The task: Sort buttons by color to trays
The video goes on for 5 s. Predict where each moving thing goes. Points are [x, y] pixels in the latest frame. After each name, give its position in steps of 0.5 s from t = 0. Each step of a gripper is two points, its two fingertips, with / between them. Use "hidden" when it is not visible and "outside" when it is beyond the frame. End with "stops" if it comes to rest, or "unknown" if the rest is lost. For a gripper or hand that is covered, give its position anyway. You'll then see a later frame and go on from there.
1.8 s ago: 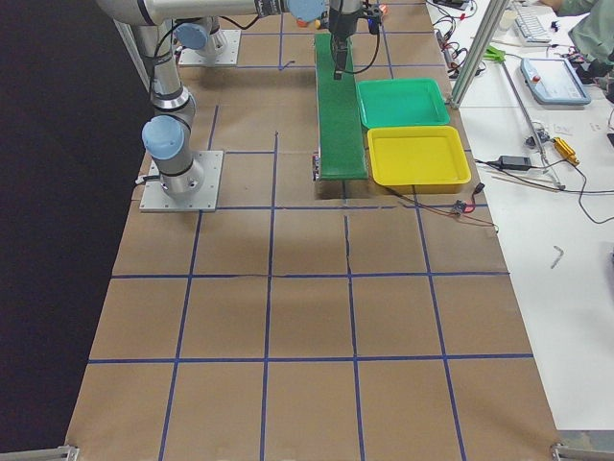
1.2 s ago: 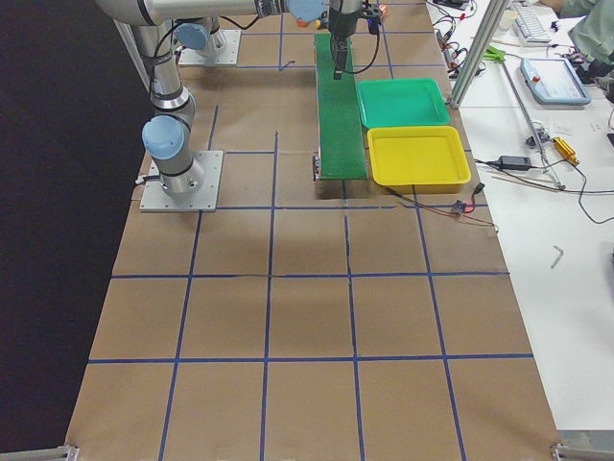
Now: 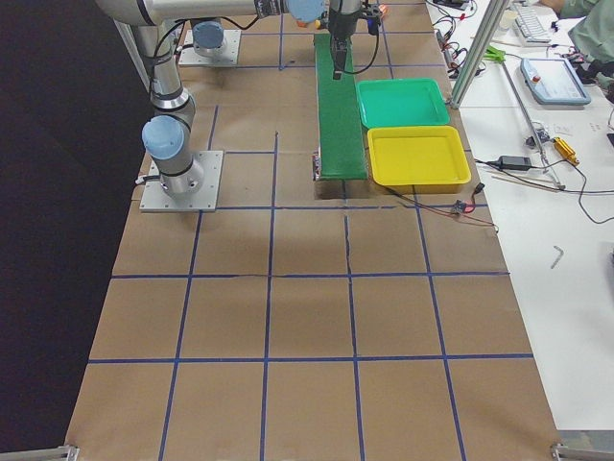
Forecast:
robot's left gripper: outside outside outside [300, 4]/[312, 12] [295, 10]/[307, 17] [298, 14]/[309, 21] [297, 18]/[307, 25] [300, 18]/[306, 23] [310, 12]/[318, 15] [328, 9]/[337, 12] [329, 26]/[340, 28]

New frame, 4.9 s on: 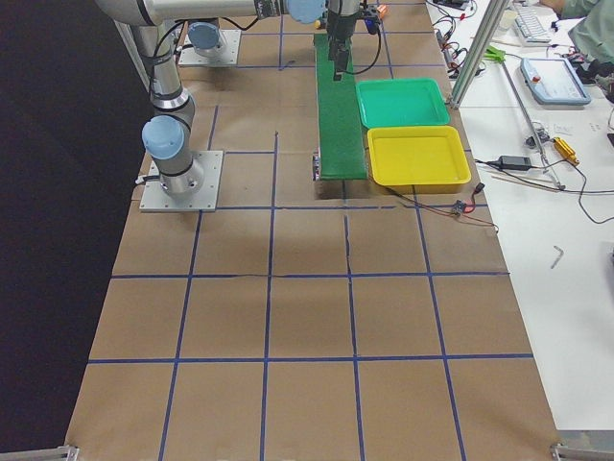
orange cylinder: hidden hidden hidden hidden hidden [335, 67] [335, 72] [335, 79] [336, 87] [337, 96] [337, 105]
robot's left gripper: [330, 21]/[340, 23] [325, 36]/[335, 39] [323, 43]/[334, 44] [320, 39]/[338, 43] [324, 25]/[340, 33] [324, 8]/[333, 21] [325, 7]/[328, 19] [325, 15]/[325, 27] [321, 24]/[322, 34] [322, 26]/[322, 31] [324, 21]/[323, 26]
robot's right gripper: [332, 61]/[336, 80] [325, 61]/[335, 79] [314, 64]/[337, 77] [308, 72]/[336, 78] [312, 74]/[339, 76] [311, 76]/[338, 78] [308, 76]/[335, 78] [311, 78]/[337, 80] stops

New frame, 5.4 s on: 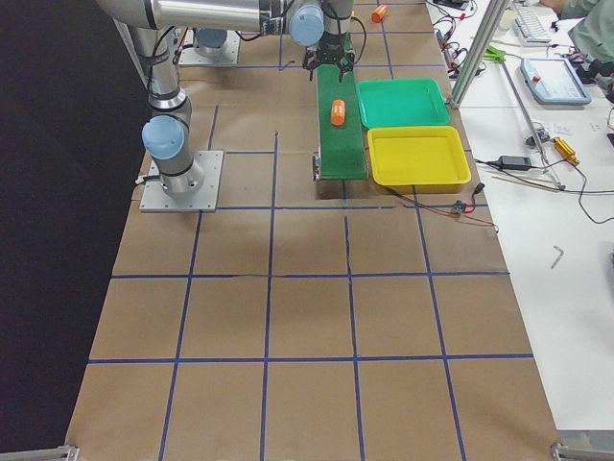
orange cylinder: [338, 112] [339, 122] [340, 132] [341, 142] [342, 153] [342, 170] [339, 202] [331, 214] stops
yellow push button: hidden hidden hidden hidden hidden hidden [338, 72] [339, 78] [339, 86] [340, 94] [342, 102]
robot's left gripper: [327, 17]/[324, 22] [332, 26]/[326, 29] [337, 38]/[329, 40] [339, 49]/[330, 50] [346, 41]/[327, 44] [347, 22]/[329, 27] [344, 14]/[326, 18] [332, 13]/[315, 14] [325, 11]/[307, 9] [324, 15]/[307, 12] [324, 20]/[308, 17]
robot's right gripper: [311, 79]/[338, 81] [312, 79]/[339, 81] [312, 79]/[339, 81] [311, 80]/[338, 82] [309, 81]/[336, 83] [310, 82]/[336, 84] [313, 80]/[339, 82] [318, 76]/[344, 76] [321, 81]/[345, 80] [325, 91]/[348, 90] [332, 106]/[355, 103]

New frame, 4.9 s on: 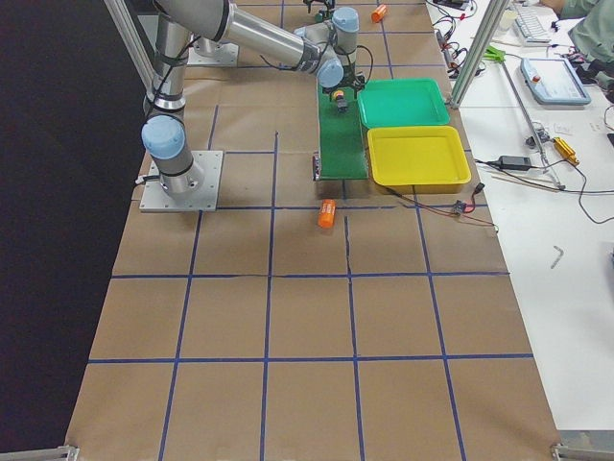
yellow push button: [341, 100] [347, 109] [356, 117] [373, 121] [389, 125] [394, 137] [399, 149] [402, 158] stops
green push button: [321, 16] [324, 15] [326, 18] [329, 29] [332, 40] hidden hidden hidden hidden hidden [337, 88]
robot's left gripper: [324, 19]/[307, 16] [325, 21]/[312, 19] [329, 16]/[322, 15] [337, 23]/[330, 23] [334, 39]/[326, 39] [345, 20]/[326, 21] [343, 7]/[324, 7] [337, 7]/[320, 6] [338, 14]/[321, 13] [339, 21]/[322, 19] [337, 23]/[326, 22]
robot's right gripper: [331, 101]/[353, 98] [337, 118]/[359, 116] [346, 123]/[358, 121] [356, 129]/[369, 126] [385, 132]/[398, 129] [400, 150]/[413, 148] [391, 142]/[416, 139] [357, 104]/[383, 102] [335, 88]/[361, 85] [331, 80]/[357, 79] [326, 82]/[351, 82]

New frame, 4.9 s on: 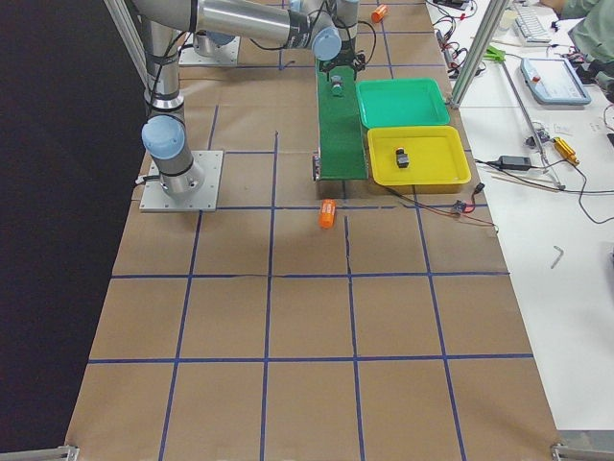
green push button: [337, 85] [338, 94] [338, 103] [339, 112] [341, 120] [356, 113] [372, 106] [382, 103] [377, 109] stops
green push button: hidden hidden hidden hidden hidden hidden hidden hidden [332, 77] [333, 85] [334, 93]
robot's left gripper: [338, 22]/[324, 22] [337, 20]/[330, 20] [338, 16]/[332, 17] [337, 35]/[330, 36] [337, 42]/[326, 42] [344, 18]/[326, 21] [341, 2]/[326, 8] [344, 5]/[334, 12] [347, 12]/[338, 20] [345, 17]/[340, 21] [348, 6]/[343, 9]
robot's right gripper: [328, 80]/[352, 80] [324, 88]/[348, 89] [325, 97]/[348, 96] [325, 110]/[347, 110] [335, 122]/[346, 122] [352, 117]/[363, 115] [375, 107]/[386, 105] [374, 100]/[388, 97] [361, 91]/[385, 88] [333, 86]/[359, 85] [329, 90]/[354, 90]

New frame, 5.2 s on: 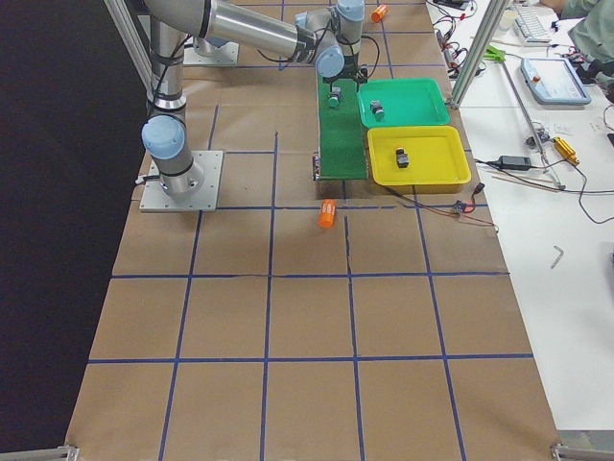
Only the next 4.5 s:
green push button: [335, 97] [336, 107] [337, 116] [347, 116] [357, 115] [383, 101] [400, 96] [395, 111] stops
yellow push button: hidden hidden [332, 30] hidden hidden hidden hidden [332, 76] [332, 83] [333, 92]
robot's left gripper: [348, 6]/[342, 9] [347, 22]/[338, 22] [334, 33]/[325, 33] [333, 37]/[319, 35] [347, 22]/[328, 23] [367, 17]/[349, 17] [381, 8]/[364, 7] [384, 14]/[368, 12] [382, 19]/[369, 17] [371, 15]/[361, 14]
robot's right gripper: [331, 91]/[355, 91] [331, 98]/[354, 98] [332, 113]/[353, 114] [338, 122]/[348, 122] [351, 118]/[362, 117] [383, 94]/[394, 91] [393, 95]/[404, 91] [382, 96]/[405, 89] [352, 87]/[377, 85] [327, 87]/[353, 87]

